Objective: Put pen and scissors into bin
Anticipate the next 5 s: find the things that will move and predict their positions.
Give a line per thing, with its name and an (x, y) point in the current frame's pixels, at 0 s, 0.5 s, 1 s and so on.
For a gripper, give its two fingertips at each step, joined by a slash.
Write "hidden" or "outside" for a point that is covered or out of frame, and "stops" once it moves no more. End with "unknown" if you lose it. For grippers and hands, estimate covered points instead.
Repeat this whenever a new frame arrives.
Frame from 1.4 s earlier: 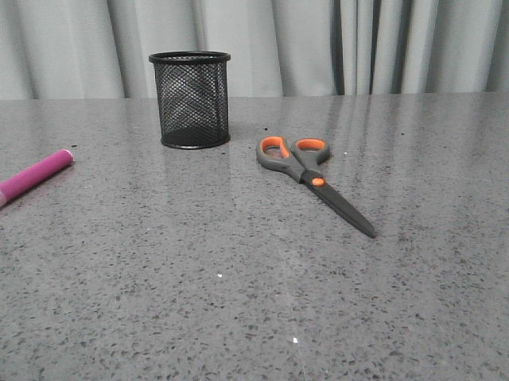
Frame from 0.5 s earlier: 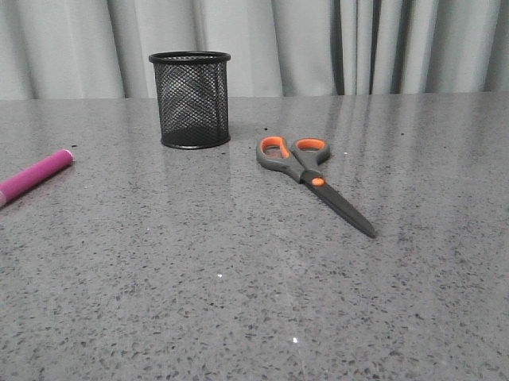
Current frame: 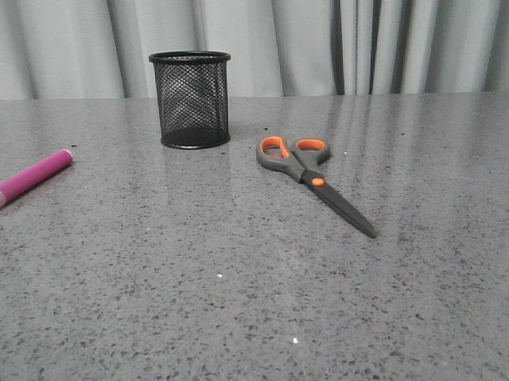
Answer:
pink pen: (27, 179) (27, 179) (27, 179) (27, 179) (27, 179) (27, 179) (26, 179) (41, 104) (88, 43) (182, 3) (185, 34)
robot's left gripper: outside outside outside outside outside (53, 168)/(76, 173) (70, 193)/(92, 200) (81, 194)/(87, 196) outside (226, 14)/(233, 14) (233, 34)/(239, 35)

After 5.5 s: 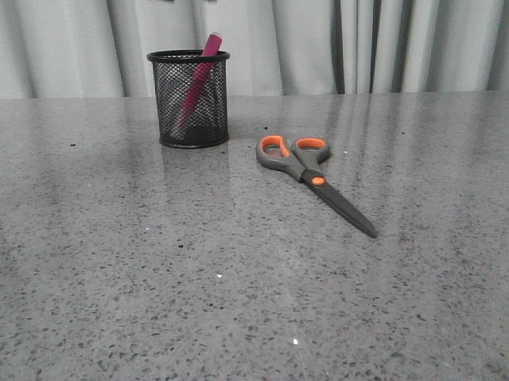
grey and orange scissors: (312, 175) (312, 175) (312, 175) (312, 175) (313, 175) (315, 172) (312, 133) (305, 0) (221, 0) (188, 0) (184, 33)
robot's right gripper: outside outside outside (322, 135)/(360, 131) (300, 171)/(335, 163) (280, 182)/(316, 172) (293, 179)/(310, 174) outside outside outside (170, 35)/(188, 35)

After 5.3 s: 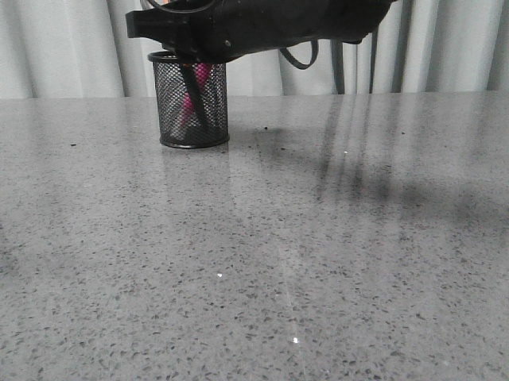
grey and orange scissors: (181, 52) (176, 67) stops
robot's right gripper: (171, 46)/(188, 45) outside outside stops

